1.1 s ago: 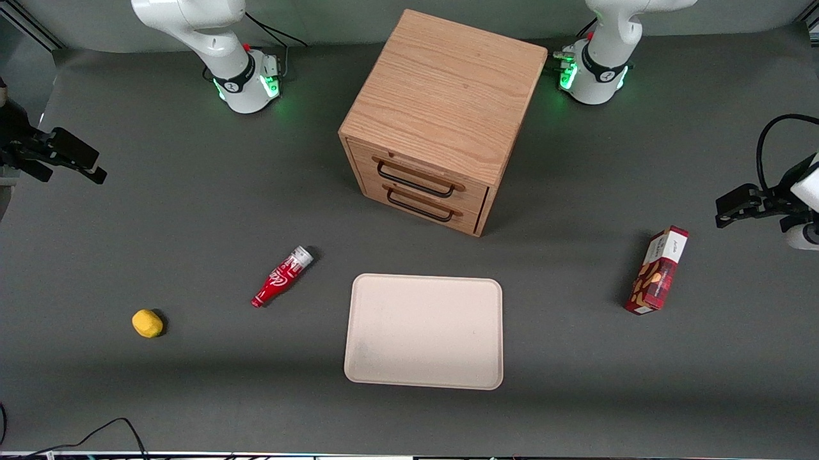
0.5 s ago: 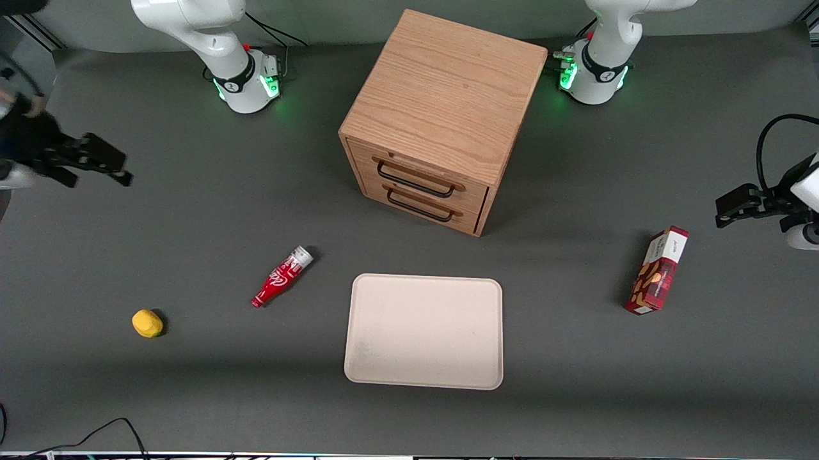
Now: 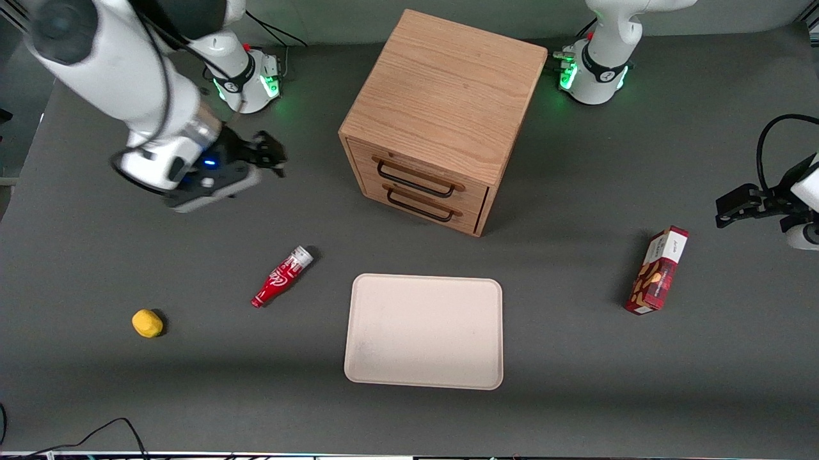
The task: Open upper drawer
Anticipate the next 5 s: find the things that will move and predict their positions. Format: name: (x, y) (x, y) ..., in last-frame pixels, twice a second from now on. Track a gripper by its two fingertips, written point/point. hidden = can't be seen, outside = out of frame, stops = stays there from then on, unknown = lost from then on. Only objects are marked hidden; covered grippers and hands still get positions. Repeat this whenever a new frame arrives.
wooden upper drawer with black handle: (440, 124) (440, 124) (440, 124) (440, 124) (440, 124) (440, 124) (430, 145) (417, 173) (407, 192) (399, 210) (396, 214)
gripper: (234, 193)/(280, 174) (339, 213)/(375, 188) (381, 204)/(410, 173) (386, 204)/(409, 170) (388, 210)/(411, 177) (390, 216)/(411, 183) (378, 237)/(401, 204) (352, 265)/(376, 232) (333, 286)/(359, 253) (322, 298)/(350, 265) (292, 249)/(329, 224)

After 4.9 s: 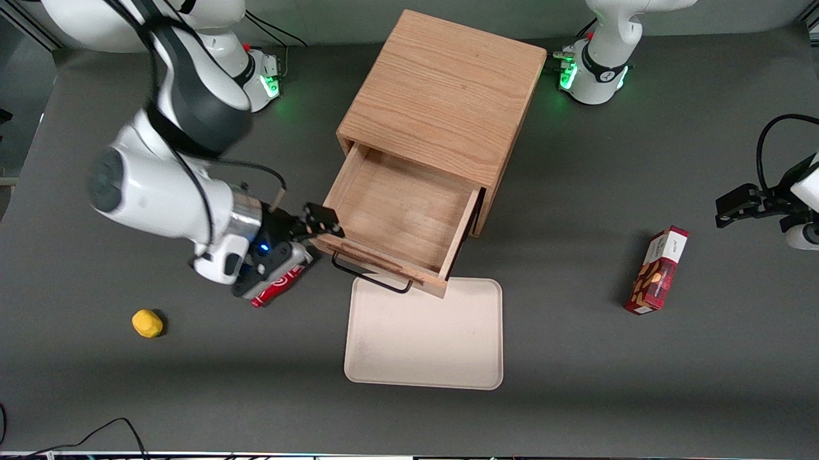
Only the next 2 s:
gripper: (306, 260)/(341, 234) (111, 199)/(164, 187) (24, 193)/(78, 192) (16, 186)/(69, 187) (18, 187)/(71, 187)

